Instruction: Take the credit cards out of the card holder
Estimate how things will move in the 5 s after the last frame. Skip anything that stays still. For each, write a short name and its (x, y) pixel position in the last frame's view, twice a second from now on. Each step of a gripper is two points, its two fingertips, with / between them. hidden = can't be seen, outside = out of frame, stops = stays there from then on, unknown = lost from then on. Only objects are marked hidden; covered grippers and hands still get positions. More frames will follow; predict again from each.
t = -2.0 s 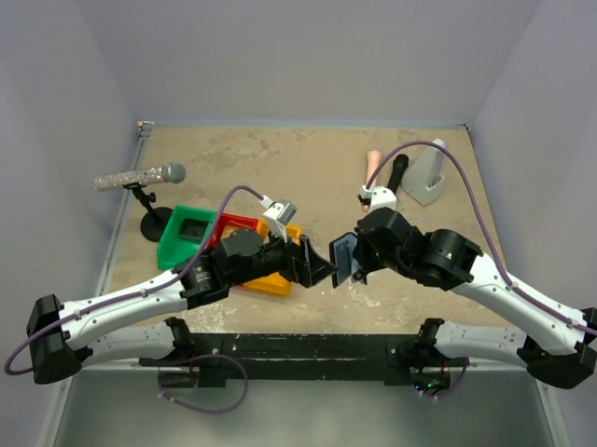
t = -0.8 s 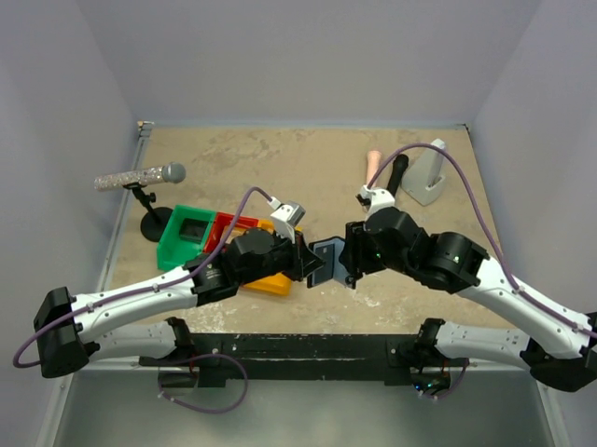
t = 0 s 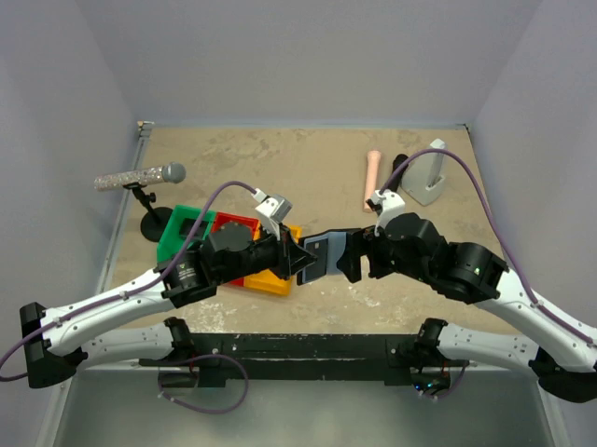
black card holder with blue sleeves: (328, 255) (324, 269) (321, 276) (320, 288) (320, 288) (319, 289) (319, 288) (329, 282) (334, 261) (329, 268) (327, 272)
dark credit card: (315, 259) (310, 275) (303, 281) (302, 290) (303, 291) (302, 290) (302, 289) (313, 280) (321, 259) (318, 267) (317, 271)
robot's left gripper: (316, 256)/(316, 256) (311, 272)/(311, 272) (304, 277)/(304, 277) (303, 287)/(303, 287) (304, 288)/(304, 288) (304, 287)/(304, 287) (304, 286)/(304, 286) (304, 267)/(310, 285) (271, 248)/(287, 261) (274, 254)/(291, 266) (283, 262)/(297, 275)
robot's right gripper: (339, 262)/(368, 251) (358, 255)/(374, 251) (366, 260)/(390, 242) (347, 280)/(362, 253) (338, 288)/(346, 270) (340, 288)/(341, 284) (340, 288)/(340, 288) (347, 284)/(348, 284) (351, 267)/(351, 266) (341, 271)/(341, 270) (341, 272)/(341, 272)

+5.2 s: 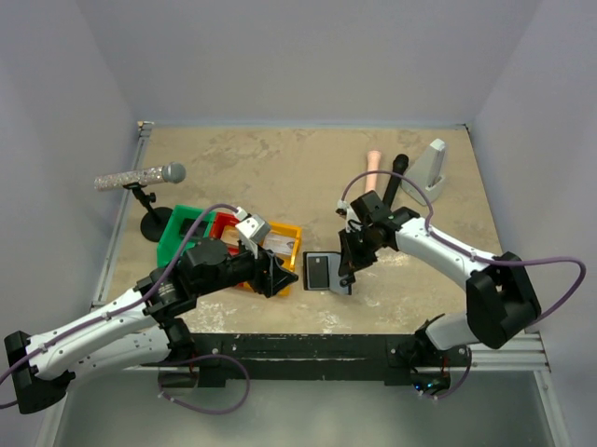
black card holder with blue sleeves: (327, 272) (330, 275) (333, 278) (336, 281) (337, 281) (337, 281) (336, 281) (336, 281) (339, 280) stops
dark credit card: (318, 272) (320, 273) (322, 275) (324, 276) (325, 277) (325, 277) (324, 277) (324, 277) (326, 278) stops
robot's left gripper: (284, 262)/(297, 276) (284, 263)/(298, 276) (285, 263)/(298, 277) (300, 271)/(308, 276) (308, 274)/(314, 277) (310, 274)/(317, 277) (311, 274)/(318, 277) (308, 275)/(314, 277) (308, 275)/(314, 278) (308, 278)/(314, 281) (317, 278)/(322, 280)
robot's right gripper: (342, 273)/(343, 273) (342, 273)/(352, 273) (357, 265)/(373, 264) (341, 272)/(343, 271) (338, 286)/(339, 286) (342, 283)/(342, 283) (342, 279)/(348, 280) (341, 305)/(341, 305) (343, 299)/(343, 299) (354, 296)/(354, 296) (339, 273)/(354, 272)

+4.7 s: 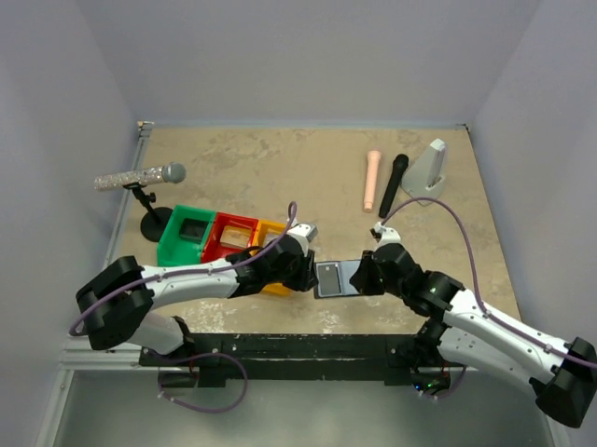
robot's left gripper: (311, 279)/(317, 282) (324, 276)/(325, 276) stops
robot's right gripper: (350, 280)/(354, 280) (340, 270)/(347, 270) (335, 275)/(337, 275) (339, 276)/(341, 277) (340, 275)/(344, 275) (341, 273)/(346, 274) (340, 276)/(345, 277) stops

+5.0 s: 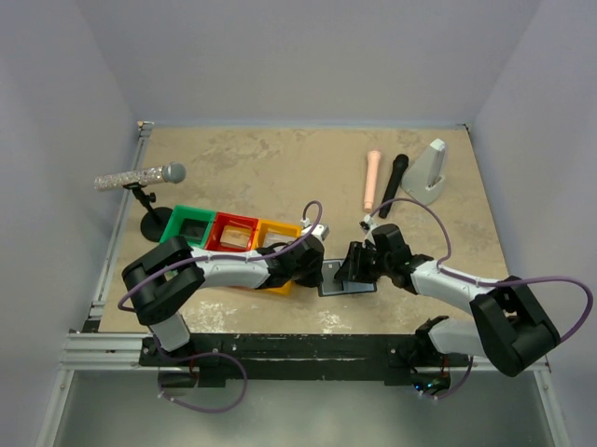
robot's left gripper: (321, 278)/(321, 278) (320, 278)/(320, 278) (320, 278)/(320, 278) (320, 278)/(320, 278) (320, 278)/(320, 278) (321, 275)/(321, 275) (315, 275)/(315, 275) (315, 275)/(315, 275) (315, 276)/(315, 276) (314, 274)/(317, 275) (269, 242)/(293, 246)

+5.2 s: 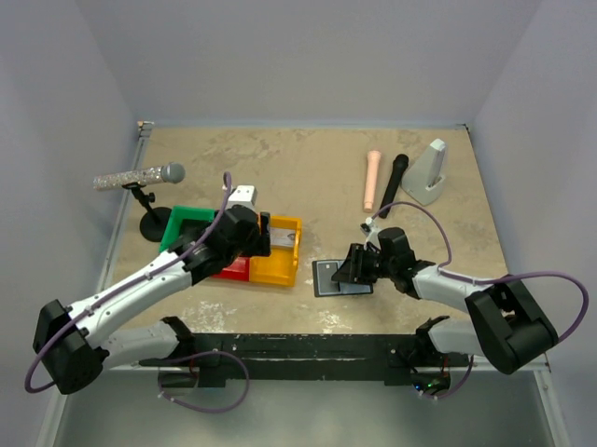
green bin: (186, 240) (186, 240) (187, 237) (204, 215) (218, 191) (224, 180) stops
red bin: (230, 245) (231, 245) (231, 243) (246, 222) (260, 198) (265, 184) stops
yellow bin: (276, 250) (276, 250) (277, 250) (290, 229) (302, 203) (305, 188) stops
robot's left gripper: (240, 238)/(268, 240) (241, 245)/(260, 248) (251, 245)/(257, 246) (268, 222)/(274, 223) (278, 197)/(284, 198) (282, 185)/(288, 186) (275, 164)/(299, 166) (289, 259)/(291, 259) (315, 265)/(315, 265) (317, 273)/(317, 273) (316, 273)/(316, 273)

